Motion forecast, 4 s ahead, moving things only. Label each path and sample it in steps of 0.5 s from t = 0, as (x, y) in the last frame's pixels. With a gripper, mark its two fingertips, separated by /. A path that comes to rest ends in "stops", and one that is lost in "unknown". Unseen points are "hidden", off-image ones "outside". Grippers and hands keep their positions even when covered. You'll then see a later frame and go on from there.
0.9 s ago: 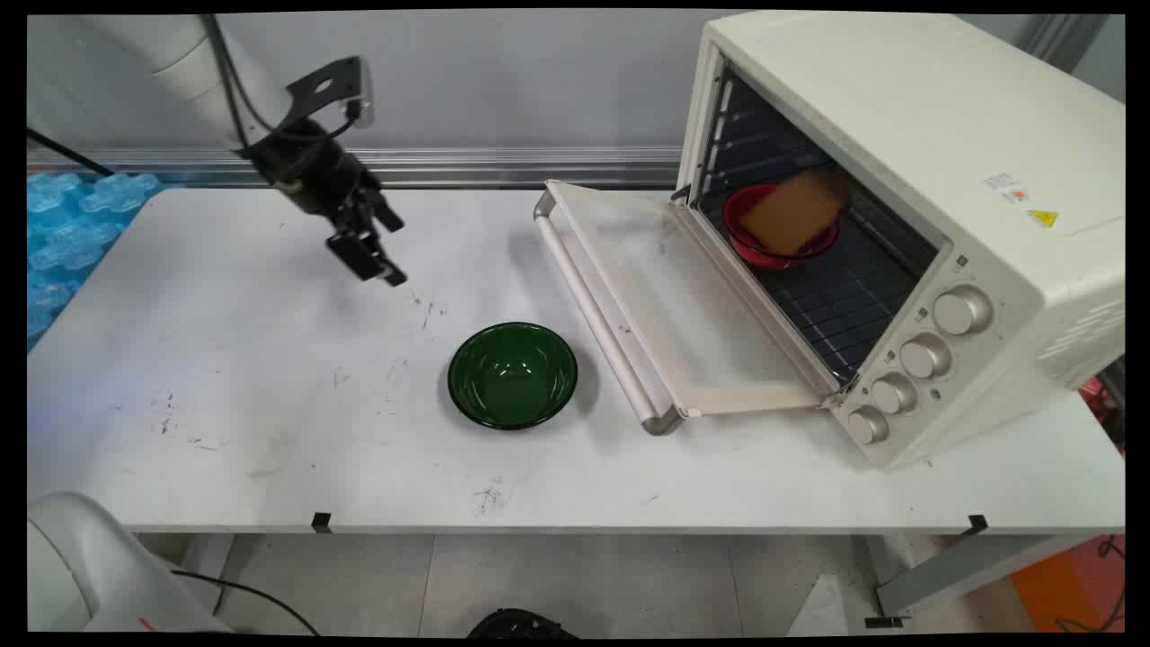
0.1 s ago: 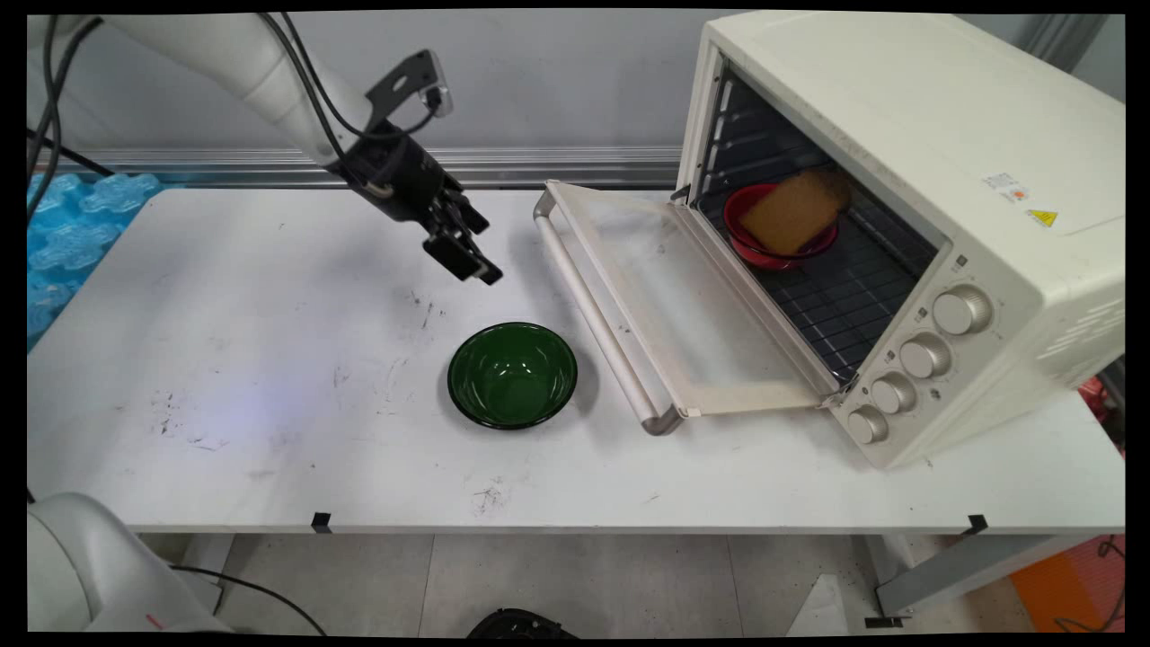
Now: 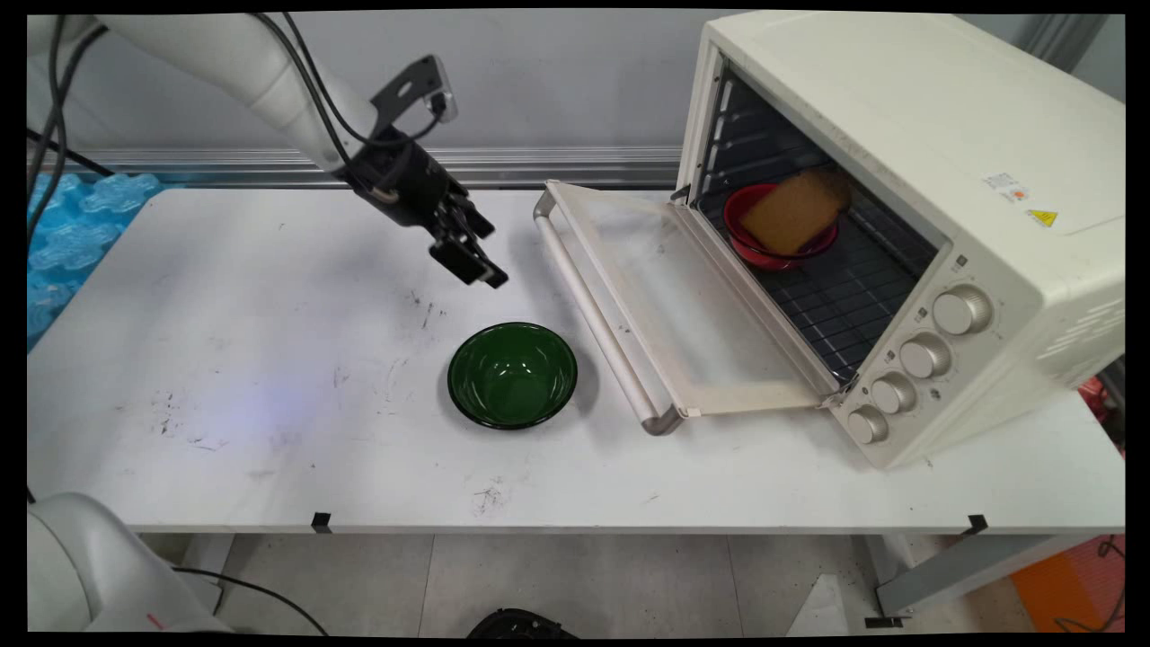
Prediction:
oven door: (670, 302) (670, 302) (670, 302) (670, 302) (670, 302) (672, 298) (679, 286) (693, 262) (721, 243)
robot gripper: (498, 282)/(489, 232) (528, 287)/(525, 266) (544, 292)/(542, 283) (556, 302)/(555, 293) (564, 298)/(561, 289) (567, 288)/(565, 279) (579, 270)/(575, 259) (597, 232)/(594, 221) (623, 201)/(619, 191)

